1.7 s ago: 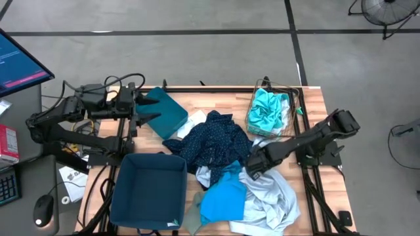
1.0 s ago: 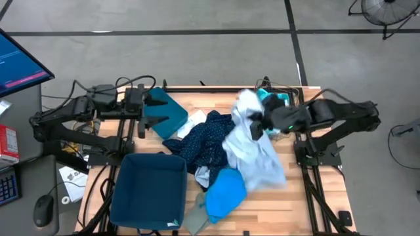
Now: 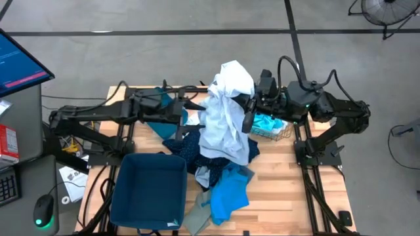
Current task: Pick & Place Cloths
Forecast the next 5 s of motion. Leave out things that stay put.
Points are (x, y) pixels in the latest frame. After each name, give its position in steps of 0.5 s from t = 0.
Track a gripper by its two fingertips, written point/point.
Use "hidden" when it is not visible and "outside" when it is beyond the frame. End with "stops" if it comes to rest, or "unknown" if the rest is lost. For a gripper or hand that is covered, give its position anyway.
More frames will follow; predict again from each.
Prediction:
light blue shirt: (226, 114) (229, 123) (235, 121) (239, 119) (234, 128) (225, 146) (220, 140) (186, 136) (168, 149) (157, 165) (155, 176)
robot's left gripper: (206, 110)/(205, 125) (226, 112)/(226, 130) (217, 104)/(218, 123) (211, 88)/(214, 110) (227, 102)/(229, 122) (238, 127)/(230, 145) (227, 137)/(227, 137) (171, 126)/(171, 126) (106, 120)/(106, 120) (126, 163)/(126, 163) (135, 184)/(135, 184)
robot's right gripper: (227, 90)/(228, 90) (215, 106)/(215, 105) (242, 99)/(242, 98) (247, 102)/(247, 101) (232, 117)/(232, 116) (214, 128)/(214, 127) (216, 115)/(215, 113) (238, 96)/(238, 92) (230, 101)/(230, 97) (229, 105)/(229, 101) (230, 110)/(230, 106)

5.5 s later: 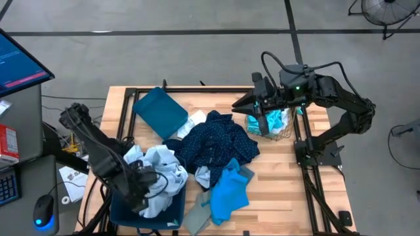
light blue shirt: (155, 178) (155, 179) (155, 182) (156, 185) (156, 186) (156, 187) (155, 188) (154, 189) (153, 192) (152, 196) (153, 196)
robot's left gripper: (149, 191)/(149, 191) (157, 187)/(157, 187) (157, 195)/(162, 202) (167, 192)/(168, 197) (146, 188)/(148, 192) (158, 180)/(160, 183) (162, 142)/(163, 144) (169, 173)/(169, 173) (162, 192)/(163, 192) (164, 174)/(164, 174) (152, 154)/(152, 154)
robot's right gripper: (232, 110)/(232, 106) (238, 117)/(238, 114) (242, 120)/(241, 116) (243, 117)/(243, 114) (246, 116)/(245, 113) (245, 111)/(245, 108) (247, 112)/(246, 108) (247, 112)/(247, 109) (245, 117)/(245, 114) stops

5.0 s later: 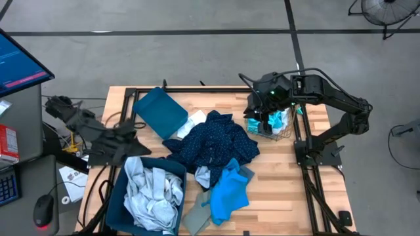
light blue shirt: (153, 196) (153, 195) (159, 200) (162, 201) (163, 203) (164, 205) (162, 200) (157, 190) stops
large dark blue bin: (146, 196) (146, 196) (153, 201) (156, 204) (156, 204) (157, 205) (156, 200) (154, 190) stops
robot's left gripper: (152, 154)/(152, 154) (131, 148)/(131, 148) (132, 157)/(132, 157) (145, 167)/(145, 167) (149, 165)/(149, 165) (157, 179)/(157, 179) (155, 185)/(155, 185) (137, 173)/(137, 173) (139, 177)/(139, 177) (164, 160)/(164, 160) (166, 150)/(166, 161)
robot's right gripper: (244, 117)/(244, 114) (238, 113)/(238, 110) (236, 112)/(236, 109) (236, 112)/(236, 109) (237, 112)/(237, 109) (237, 112)/(237, 109) (237, 113)/(238, 110) (238, 113)/(238, 110) (238, 113)/(238, 110) (236, 123)/(237, 118) (220, 139)/(224, 123)

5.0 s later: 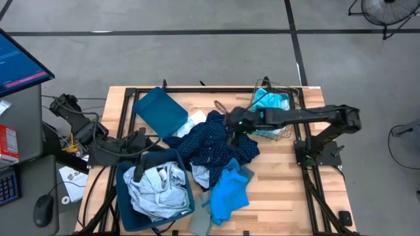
navy dotted shirt: (212, 146) (212, 146) (210, 143) (206, 136) (205, 123) (206, 130) (217, 138) (219, 142) (211, 138) (197, 133) (160, 152)
robot's left gripper: (166, 150)/(166, 161) (166, 140)/(167, 153) (166, 138)/(167, 151) (165, 127)/(169, 141) (172, 114)/(177, 128) (185, 106)/(188, 121) (215, 116)/(215, 134) (219, 123)/(215, 140) (217, 130)/(217, 132) (194, 124)/(194, 126) (141, 140)/(139, 141)
robot's right gripper: (220, 139)/(224, 123) (215, 146)/(220, 132) (220, 142)/(220, 141) (215, 116)/(216, 115) (215, 101)/(215, 100) (212, 108)/(212, 107) (203, 122)/(203, 121) (201, 127)/(201, 126) (201, 125)/(201, 124) (218, 111)/(217, 106) (231, 106)/(230, 99)

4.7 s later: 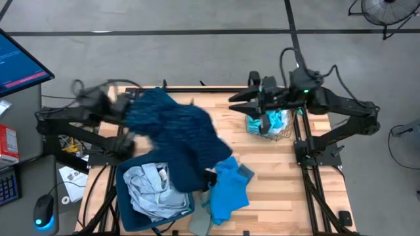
navy dotted shirt: (178, 140) (148, 160) (144, 176) (148, 187) (149, 189) stops
robot's left gripper: (168, 124)/(167, 127) (141, 142)/(140, 144) (152, 169)/(152, 170) (155, 186)/(155, 188) (152, 186)/(153, 189) (151, 184)/(151, 193) (145, 184)/(147, 197) (155, 171)/(154, 179) (167, 141)/(169, 154) (168, 131)/(173, 143) (168, 130)/(173, 142)
robot's right gripper: (229, 106)/(228, 100) (226, 109)/(225, 103) (221, 117)/(221, 111) (222, 118)/(222, 112) (224, 119)/(223, 113) (224, 120)/(224, 114) (225, 121)/(224, 115) (228, 121)/(228, 116) (225, 123)/(228, 114) (209, 138)/(213, 127) (208, 144)/(211, 134)

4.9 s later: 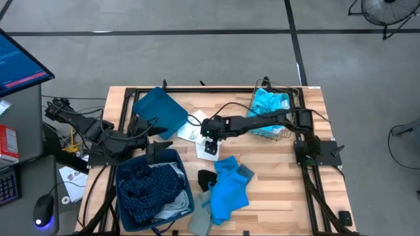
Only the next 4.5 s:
white cloth: (201, 134) (210, 119) (219, 103) (260, 96) (267, 107) (269, 111) (272, 111) (270, 109) stops
robot's left gripper: (168, 130)/(173, 142) (168, 129)/(173, 141) (166, 124)/(172, 135) (165, 121)/(172, 132) (165, 121)/(172, 132) (165, 121)/(172, 131) (166, 121)/(172, 131) (176, 124)/(180, 136) (204, 135)/(207, 147) (222, 152)/(223, 165)
robot's right gripper: (206, 143)/(210, 132) (212, 139)/(212, 138) (233, 99)/(233, 99) (276, 93)/(277, 93) (278, 103)/(278, 103) (268, 118)/(268, 118) (265, 118)/(268, 116) (260, 106)/(269, 100) (265, 95)/(273, 88) (265, 99)/(273, 91)

